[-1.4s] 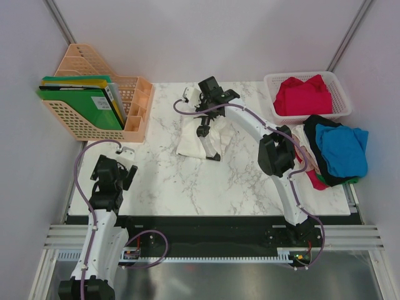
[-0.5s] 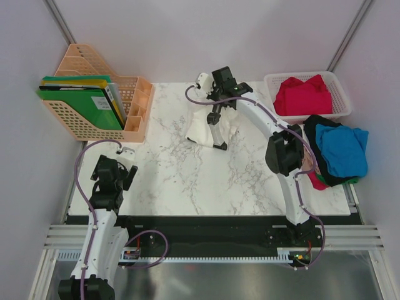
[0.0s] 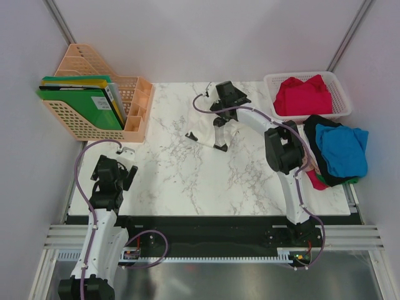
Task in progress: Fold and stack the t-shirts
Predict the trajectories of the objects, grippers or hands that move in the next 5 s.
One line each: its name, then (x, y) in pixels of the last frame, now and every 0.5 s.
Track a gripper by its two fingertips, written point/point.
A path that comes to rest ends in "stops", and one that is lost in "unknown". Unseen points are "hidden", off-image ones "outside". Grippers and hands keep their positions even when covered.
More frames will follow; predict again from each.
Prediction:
white t-shirt with black print: (216, 122) (216, 122) (216, 122) (216, 122) (216, 122) (215, 124) (214, 130) (213, 146) (213, 161) stops
robot's right gripper: (230, 112)/(240, 97) (219, 98)/(230, 84) (226, 112)/(236, 99) (233, 119)/(244, 107) (225, 115)/(239, 101) (215, 132)/(229, 122) (210, 152)/(222, 140) (217, 175)/(227, 160) (215, 144)/(225, 127) (230, 135)/(240, 123) (221, 133)/(230, 123)

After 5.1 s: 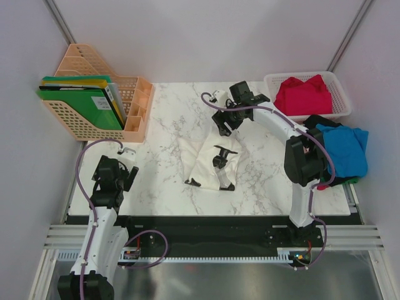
robot's right gripper: (221, 134)/(229, 124) (220, 143)/(227, 135) (224, 142)/(224, 142) (216, 139)/(216, 139) (203, 162)/(203, 162) (199, 160)/(199, 160) (196, 149)/(197, 149) (195, 149)/(201, 135) (195, 173)/(198, 162) (198, 194)/(200, 185) (190, 198)/(190, 198)

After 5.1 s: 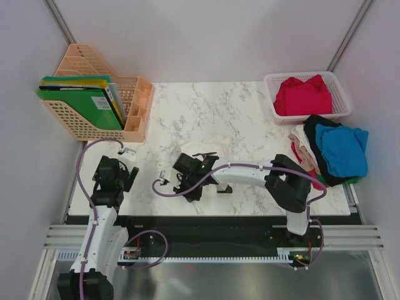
white t-shirt with black print: (209, 166) (209, 164) (210, 163) (210, 163) (207, 168) (205, 174) (204, 183) stops
robot's right gripper: (189, 201)/(189, 201) (187, 194)/(187, 194) (194, 182)/(194, 182) (193, 175)/(193, 175) (195, 177)/(195, 177) (189, 203)/(189, 203) (186, 188)/(187, 173) (206, 158)/(212, 150) (207, 156)/(212, 148) (211, 162)/(212, 160) (212, 152)/(212, 152)

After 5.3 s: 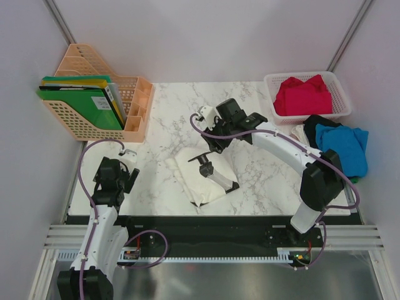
white t-shirt with black print: (202, 171) (202, 171) (202, 171) (202, 171) (202, 171) (202, 171) (202, 171) (202, 171) (201, 172) (197, 173) (173, 189)
robot's left gripper: (103, 173)/(124, 180) (104, 174)/(124, 181) (103, 174)/(124, 181) (104, 174)/(125, 181) (111, 147)/(133, 157) (137, 145)/(153, 159) (169, 157)/(178, 169) (174, 159)/(184, 171) (130, 135)/(149, 148) (114, 141)/(135, 152) (116, 146)/(137, 157)
robot's right gripper: (211, 149)/(217, 140) (209, 159)/(219, 144) (194, 180)/(203, 165) (188, 171)/(197, 155) (258, 129)/(278, 110) (267, 154)/(284, 138) (263, 160)/(279, 149) (237, 174)/(246, 160) (209, 170)/(217, 154) (196, 177)/(204, 162) (172, 196)/(174, 178)

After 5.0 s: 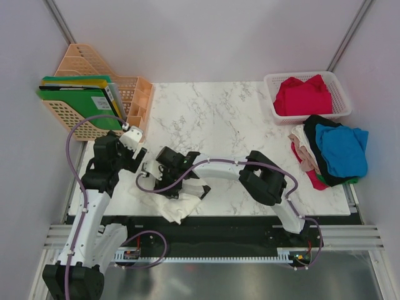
pile of folded coloured t-shirts: (329, 152) (329, 152) (329, 152) (329, 152) (329, 152) (329, 152) (329, 152) (328, 152) (327, 151) (322, 150) (299, 154)
robot's left gripper: (116, 146)/(136, 157) (108, 146)/(130, 156) (115, 149)/(136, 159) (126, 160)/(145, 171) (129, 165)/(146, 176) stops
robot's right gripper: (169, 197)/(171, 179) (160, 198)/(161, 180) (163, 175)/(168, 152) (274, 111)/(297, 105) (324, 125)/(350, 128) (329, 150)/(352, 158) (352, 145)/(376, 156) (337, 152)/(357, 161) (330, 154)/(352, 156) (324, 153)/(346, 151) (293, 158)/(312, 152)

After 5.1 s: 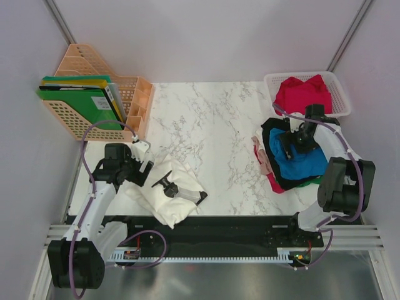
white t-shirt with black print: (167, 191) (167, 191) (167, 191) (167, 191) (167, 191) (167, 191) (165, 188) (167, 179) (174, 165) (181, 152) (182, 151)
pile of folded coloured t-shirts: (292, 155) (283, 156) stops
robot's left gripper: (128, 165)/(146, 176) (128, 165)/(146, 176) (128, 164)/(146, 175) (137, 167)/(151, 181) (83, 155)/(109, 156) (48, 172)/(74, 160) (48, 171)/(74, 160) (50, 170)/(76, 159) (53, 169)/(79, 159) (60, 165)/(87, 158) (111, 166)/(131, 172)
robot's right gripper: (285, 159)/(303, 153) (275, 158)/(292, 152) (278, 118)/(299, 106) (235, 150)/(243, 141) (204, 194)/(205, 176) (177, 199)/(178, 180) (170, 198)/(171, 181) (173, 173)/(179, 158) (178, 159)/(188, 146) (179, 156)/(191, 143) (205, 116)/(223, 101)

